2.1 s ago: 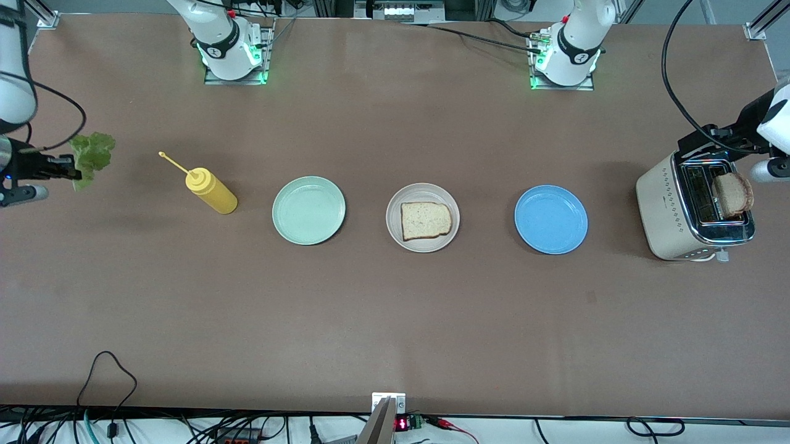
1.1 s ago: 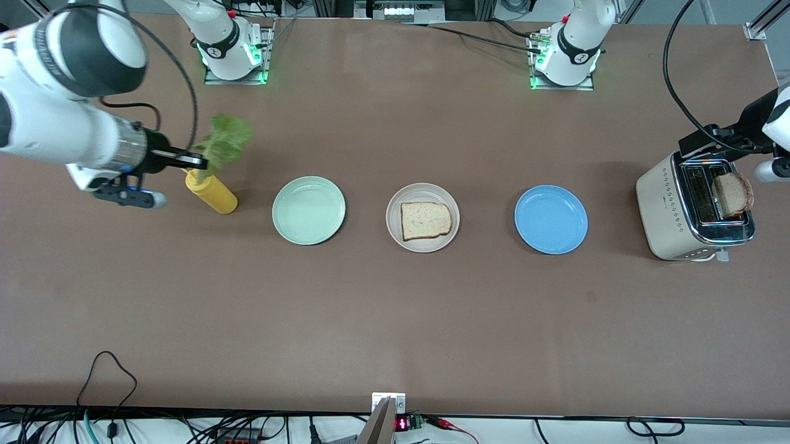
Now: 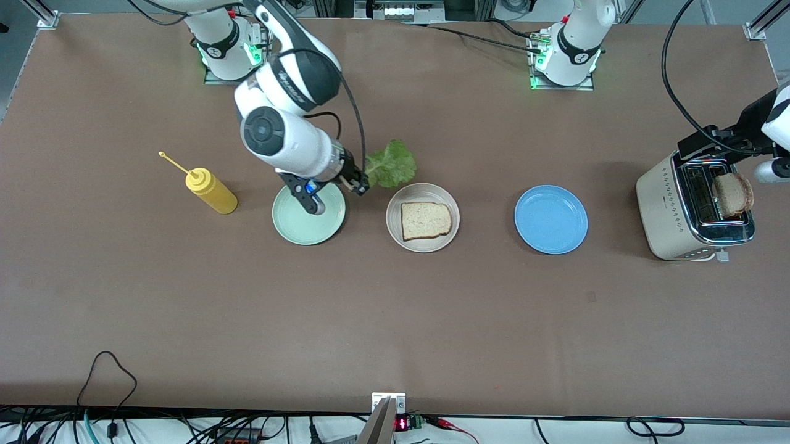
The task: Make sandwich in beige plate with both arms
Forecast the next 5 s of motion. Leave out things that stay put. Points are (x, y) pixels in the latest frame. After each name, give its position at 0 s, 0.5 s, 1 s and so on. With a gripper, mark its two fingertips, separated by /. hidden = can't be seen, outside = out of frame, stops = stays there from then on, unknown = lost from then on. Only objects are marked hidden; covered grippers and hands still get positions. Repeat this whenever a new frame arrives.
green lettuce leaf: (391, 165) (419, 196) (431, 217) stops
robot's left gripper: (676, 163)/(725, 161) (673, 163)/(722, 162) (655, 161)/(704, 162) (657, 161)/(706, 162) (667, 162)/(716, 161) (667, 164)/(715, 163) (717, 185)/(767, 177) (752, 193)/outside (737, 192)/(770, 188) (730, 191)/(760, 188) (726, 191)/(753, 188)
robot's right gripper: (364, 179)/(364, 180) (396, 203)/(396, 204) (397, 222)/(397, 223) (411, 217)/(412, 218) (405, 208)/(411, 229) (380, 202)/(392, 234) (279, 197)/(304, 223) (141, 184)/(176, 195) (59, 160)/(107, 160) (52, 161)/(102, 161) (60, 171)/(109, 171)

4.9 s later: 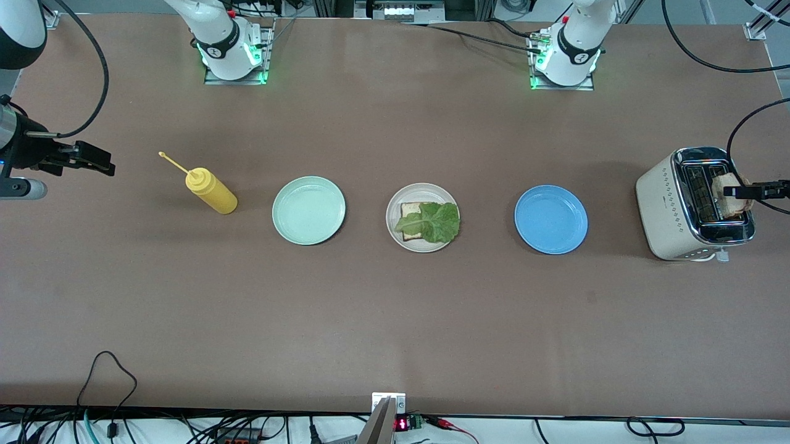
slice of toast bread: (727, 196) (728, 196) (731, 197) (750, 170) (662, 157) (540, 184) (461, 199) (429, 210) (422, 213) stops
robot's left gripper: (726, 191)/(754, 188) (726, 191)/(740, 189) (740, 193)/(744, 193) (772, 157)/(776, 156) (677, 144)/(681, 146) (535, 181)/(539, 182) (466, 188)/(469, 189) (440, 203)/(443, 203) (427, 203)/(430, 204) stops
robot's right gripper: (62, 171)/(110, 171) (59, 174)/(109, 174) (58, 178)/(108, 178) (68, 179)/(116, 178) (66, 179)/(114, 178) (70, 178)/(118, 177) (86, 176)/(135, 172) (91, 176)/(139, 172) (89, 176)/(138, 172) stops

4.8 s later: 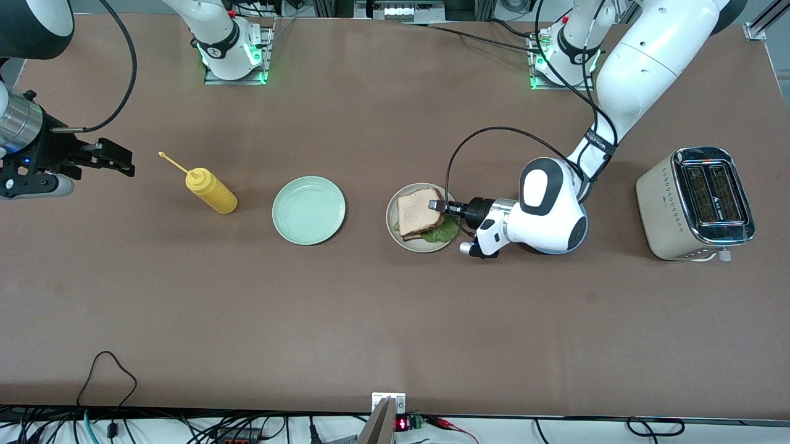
robot's left gripper: (428, 204)/(431, 205) (439, 208)/(441, 208) (439, 208)/(442, 209) (438, 209)/(454, 215) (452, 218)/(469, 223) (492, 212)/(509, 220) (569, 209)/(601, 215) (622, 213)/(662, 216) (664, 209)/(712, 208) (690, 183)/(741, 180) (680, 176)/(729, 173)

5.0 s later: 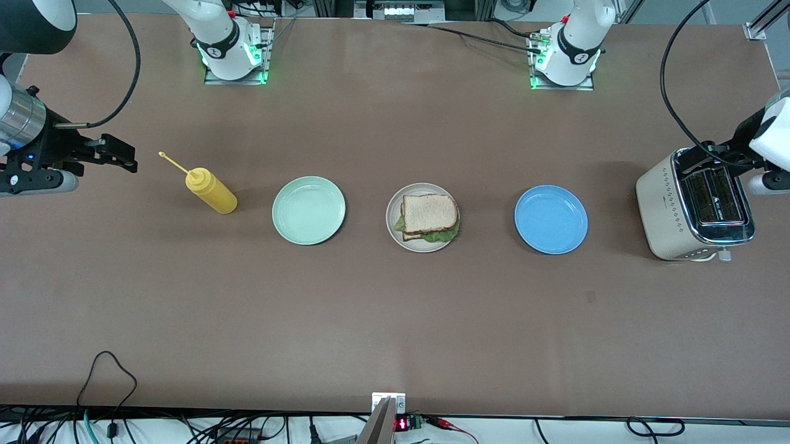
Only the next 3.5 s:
robot's left gripper: (680, 176)/(729, 173) (668, 176)/(717, 173) (667, 176)/(716, 173) (681, 164)/(729, 159) (678, 161)/(727, 157) (679, 162)/(729, 157) (684, 157)/(734, 152) (682, 152)/(732, 148)

